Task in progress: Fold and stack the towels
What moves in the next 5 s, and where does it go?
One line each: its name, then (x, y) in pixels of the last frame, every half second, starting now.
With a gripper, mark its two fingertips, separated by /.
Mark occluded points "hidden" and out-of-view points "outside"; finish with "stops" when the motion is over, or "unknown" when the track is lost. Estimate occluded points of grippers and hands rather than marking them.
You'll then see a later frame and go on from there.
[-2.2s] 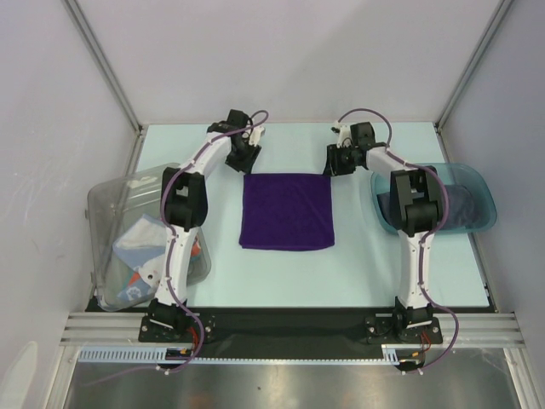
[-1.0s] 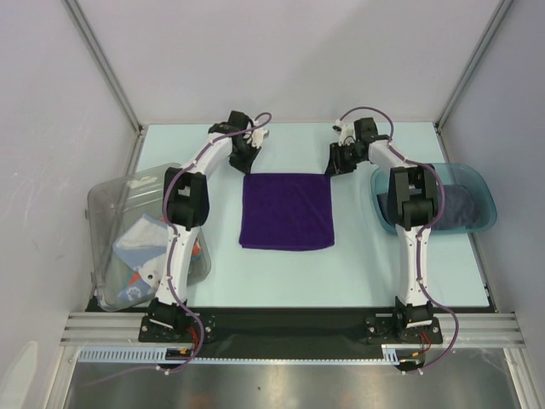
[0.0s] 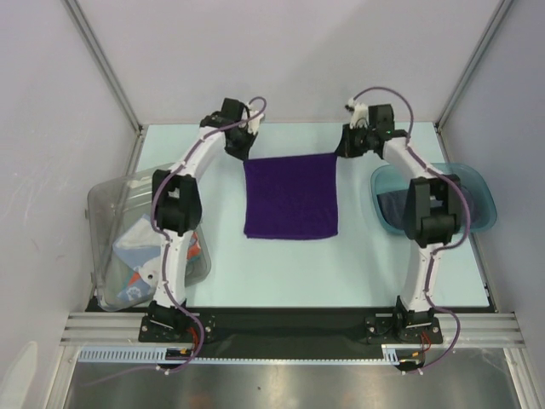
purple towel: (291, 198) (293, 133) (294, 193) (292, 217) (287, 205) (289, 199) (289, 201) (289, 203) (288, 210) (288, 215) (289, 216)
robot's left gripper: (246, 160)/(246, 160) (240, 121)/(240, 121) (236, 157)/(236, 157) (254, 182)/(254, 182) (251, 161)/(251, 161) (250, 158)/(250, 158) (247, 164)/(247, 164) (243, 172)/(243, 172) (241, 189)/(241, 189) (243, 211)/(243, 211) (238, 217)/(244, 220)
robot's right gripper: (336, 154)/(336, 154) (352, 122)/(352, 122) (360, 150)/(360, 150) (330, 178)/(330, 178) (325, 161)/(325, 161) (333, 159)/(333, 159) (335, 167)/(335, 167) (335, 172)/(335, 172) (336, 189)/(336, 189) (337, 211)/(337, 211) (334, 224)/(339, 223)

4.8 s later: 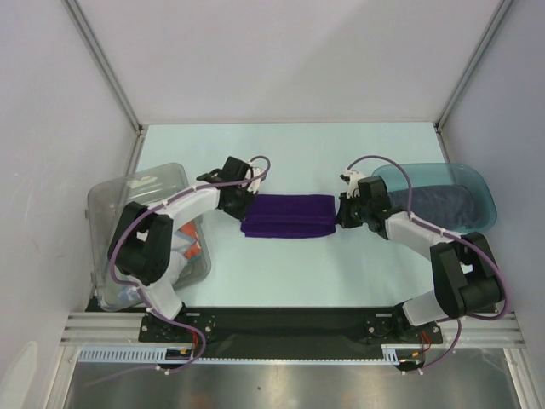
robot's left gripper: (243, 217)/(243, 217) (240, 216)/(247, 220) (242, 223)/(249, 225) (241, 229)/(248, 230) (238, 230)/(248, 232) (238, 230)/(248, 230) (243, 228)/(247, 228) (243, 229)/(243, 229) (242, 232)/(242, 232) (241, 229)/(250, 229) (249, 232)/(250, 232)
robot's right gripper: (336, 219)/(336, 219) (334, 224)/(340, 224) (328, 225)/(334, 226) (328, 227)/(335, 228) (329, 228)/(337, 230) (331, 232)/(337, 234) (333, 232)/(334, 232) (336, 231)/(336, 231) stops

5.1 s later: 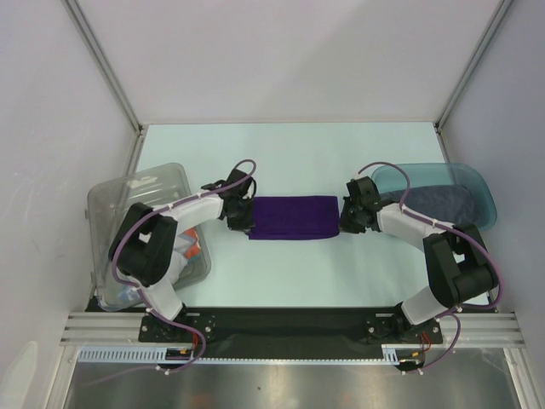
purple towel: (293, 218) (294, 218) (294, 221) (293, 221) (292, 221) (292, 221) (292, 221) (292, 221) (302, 223) (339, 219) (380, 207)
robot's left gripper: (250, 230)/(250, 230) (248, 232)/(248, 232) (241, 238)/(248, 238) (252, 204)/(259, 204) (250, 222)/(257, 221) (254, 221)/(262, 221) (253, 231)/(260, 230) (252, 230)/(259, 230) (241, 211)/(253, 210) (223, 202)/(236, 201) (224, 202)/(239, 202)
robot's right gripper: (340, 229)/(340, 229) (343, 226)/(343, 226) (341, 233)/(346, 235) (329, 215)/(330, 215) (331, 229)/(333, 230) (322, 211)/(337, 213) (327, 218)/(340, 219) (330, 219)/(332, 219) (342, 219)/(342, 219) (375, 204)/(375, 204) (421, 185)/(421, 185)

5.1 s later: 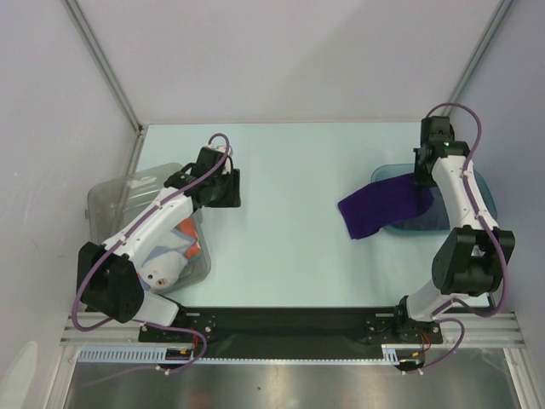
purple towel: (386, 204) (410, 202) (425, 206) stops
white and blue bear towel: (151, 257) (151, 257) (151, 257) (151, 257) (151, 257) (151, 258) (151, 235) (148, 170) (244, 196) (318, 238) (318, 238)
robot's left gripper: (224, 202)/(239, 202) (221, 195)/(238, 195) (224, 179)/(241, 180) (219, 176)/(241, 176) (174, 182)/(203, 174) (159, 235)/(172, 222) (164, 259)/(166, 256) (132, 181)/(132, 181) (254, 164)/(258, 164) (253, 219)/(265, 218) (257, 240)/(271, 243)
robot's right gripper: (427, 185)/(427, 185) (457, 187)/(457, 187) (468, 190)/(468, 190) (459, 178)/(479, 182) (368, 153)/(399, 155) (312, 183)/(339, 180) (307, 187)/(333, 184) (306, 186)/(332, 183) (311, 181)/(339, 178) (314, 209)/(336, 208) (312, 203)/(328, 203)

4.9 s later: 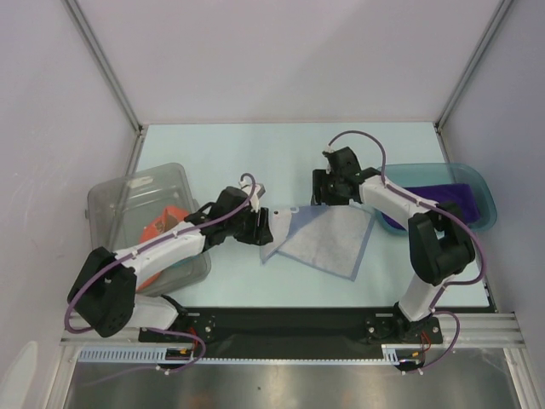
white and blue bear towel: (318, 238) (318, 238) (315, 239) (296, 250) (283, 258) (281, 257) (285, 255) (293, 255) stops
robot's left gripper: (259, 236)/(272, 239) (266, 223)/(280, 227) (289, 214)/(303, 219) (269, 237)/(269, 237) (251, 230)/(267, 229) (281, 199)/(295, 204) (268, 224)/(268, 224) (263, 210)/(276, 211) (278, 204)/(288, 205) (288, 205)/(289, 205) (283, 207)/(283, 207)
robot's right gripper: (312, 203)/(328, 203) (335, 216)/(354, 220) (345, 248)/(363, 257) (342, 242)/(360, 248) (329, 252)/(344, 257) (320, 278)/(332, 283) (332, 247)/(333, 247) (329, 233)/(338, 236) (334, 232)/(342, 235) (334, 232)/(343, 236) (340, 233)/(349, 239)

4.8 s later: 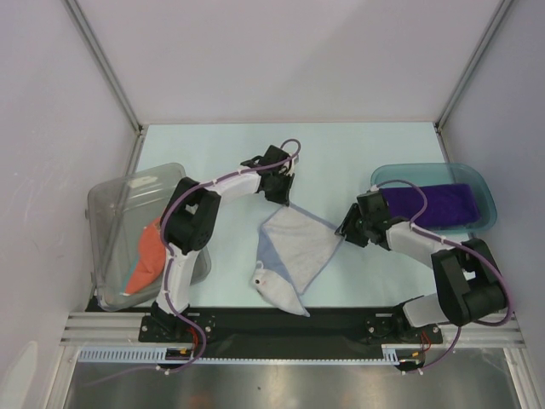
white and blue bear towel: (293, 255) (293, 256) (292, 256) (292, 257) (291, 257) (299, 245) (311, 226) (321, 209) (306, 197) (297, 190) (297, 197)
robot's left gripper: (287, 205)/(287, 205) (281, 207)/(281, 207) (280, 209)/(280, 209) (277, 211)/(277, 211) (277, 212)/(277, 212) (278, 208)/(278, 208) (264, 113)/(264, 113) (264, 166)/(264, 166) (267, 120)/(267, 120) (269, 123)/(269, 123) (266, 151)/(266, 151)
robot's right gripper: (337, 232)/(346, 238) (338, 229)/(346, 234) (332, 228)/(340, 235) (335, 230)/(343, 239) (331, 225)/(338, 233) (343, 213)/(343, 213) (364, 121)/(364, 121) (382, 163)/(382, 163) (353, 116)/(353, 116) (329, 122)/(329, 122) (325, 149)/(325, 149)

